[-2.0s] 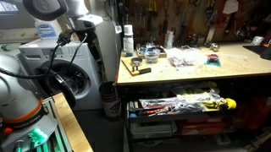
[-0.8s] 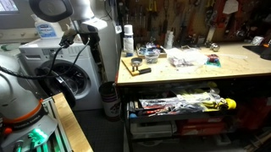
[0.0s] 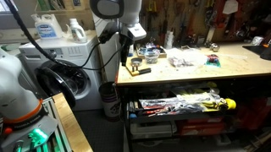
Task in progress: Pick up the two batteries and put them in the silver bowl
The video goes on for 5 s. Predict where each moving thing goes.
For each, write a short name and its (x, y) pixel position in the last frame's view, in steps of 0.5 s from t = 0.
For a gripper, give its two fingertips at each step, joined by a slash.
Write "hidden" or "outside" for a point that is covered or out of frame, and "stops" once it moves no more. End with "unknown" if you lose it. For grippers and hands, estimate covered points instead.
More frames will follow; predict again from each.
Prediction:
gripper: (124, 66)/(126, 56) (125, 67)/(128, 57) (123, 70)/(130, 60) (125, 71)/(136, 63) (129, 68)/(141, 64) (129, 65)/(141, 64) (127, 68)/(140, 66) stops

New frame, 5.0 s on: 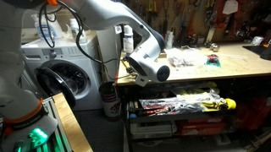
small black battery: hidden hidden hidden hidden hidden hidden (136, 56) (137, 59) (137, 61) stops
small black battery: hidden hidden hidden hidden hidden hidden (138, 55) (139, 58) (139, 61) stops
gripper: (128, 69)/(139, 66) (129, 68)/(137, 66) (131, 68)/(137, 67) (133, 67)/(135, 67) (134, 66)/(136, 66) (136, 61)/(138, 61) (133, 57)/(134, 56) (133, 61)/(134, 60) (141, 61)/(141, 60) (139, 62)/(139, 61) (137, 63)/(139, 59)

